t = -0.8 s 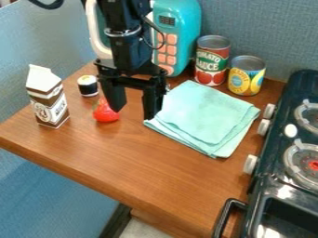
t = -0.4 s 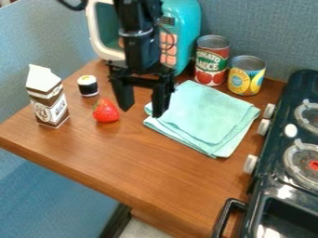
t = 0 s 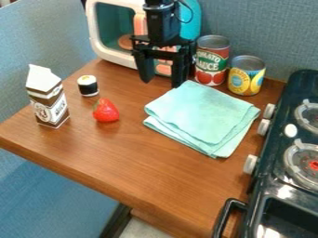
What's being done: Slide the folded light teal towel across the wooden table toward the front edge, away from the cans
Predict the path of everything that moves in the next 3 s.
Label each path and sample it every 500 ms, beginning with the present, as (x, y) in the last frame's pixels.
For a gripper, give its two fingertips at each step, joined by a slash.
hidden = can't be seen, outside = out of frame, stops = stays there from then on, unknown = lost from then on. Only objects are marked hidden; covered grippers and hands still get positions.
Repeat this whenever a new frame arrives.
folded light teal towel: (202, 118) (201, 119) (201, 119) (201, 120) (186, 138) (170, 157) (161, 165)
black robot gripper: (147, 82)/(175, 88) (153, 92)/(181, 99) (160, 102)/(186, 110) (166, 111)/(192, 121) (152, 128)/(178, 139) (134, 143)/(161, 156) (121, 140)/(149, 153)

